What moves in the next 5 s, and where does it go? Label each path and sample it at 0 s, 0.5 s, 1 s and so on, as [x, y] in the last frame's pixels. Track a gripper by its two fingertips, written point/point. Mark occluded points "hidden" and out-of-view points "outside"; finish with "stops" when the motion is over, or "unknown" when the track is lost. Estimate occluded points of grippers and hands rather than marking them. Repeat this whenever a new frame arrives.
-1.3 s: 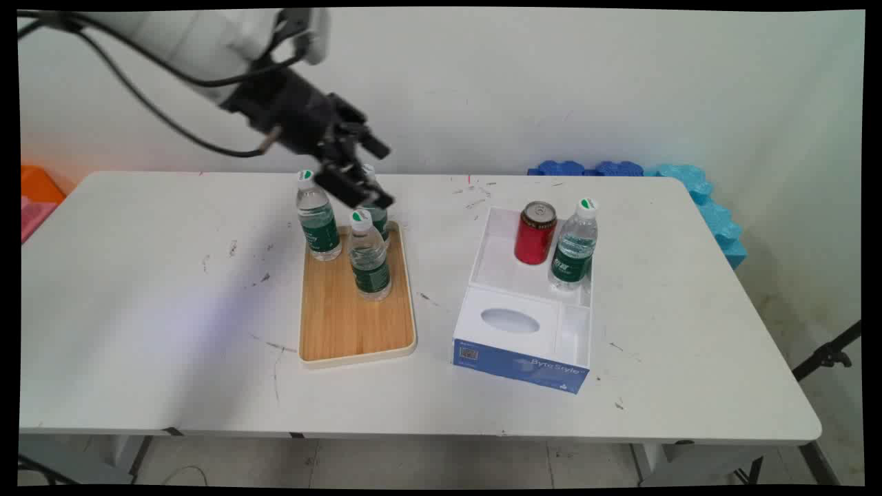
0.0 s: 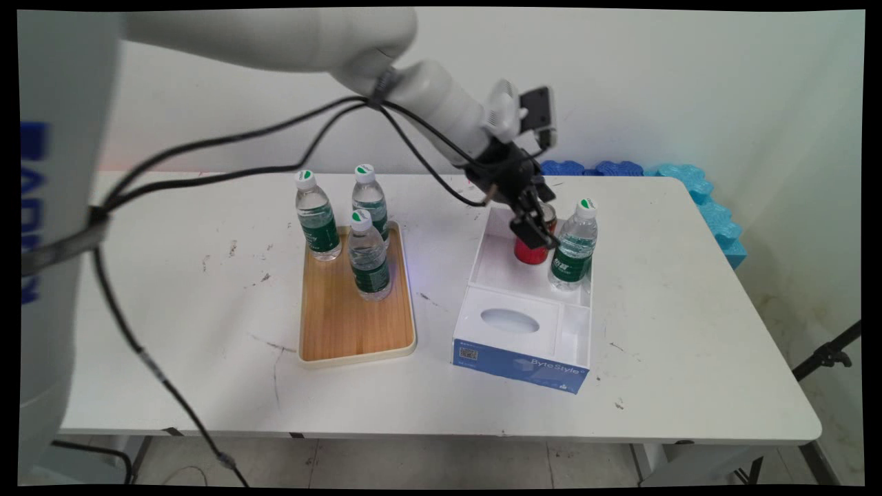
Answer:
water bottle with green label: [573, 248] [574, 248] [575, 248] [576, 235] [570, 209] [503, 206] [414, 222] [343, 238] [309, 245] [305, 254] [310, 262]
black robot gripper: [554, 244]/[551, 198] [571, 252]/[566, 211] [588, 260]/[582, 225] [588, 245]/[582, 213] [582, 218]/[574, 186] [513, 216]/[508, 183] [422, 234]/[420, 200] [351, 250]/[352, 216] [318, 256]/[320, 223] [316, 264]/[318, 232] [321, 272]/[323, 240]

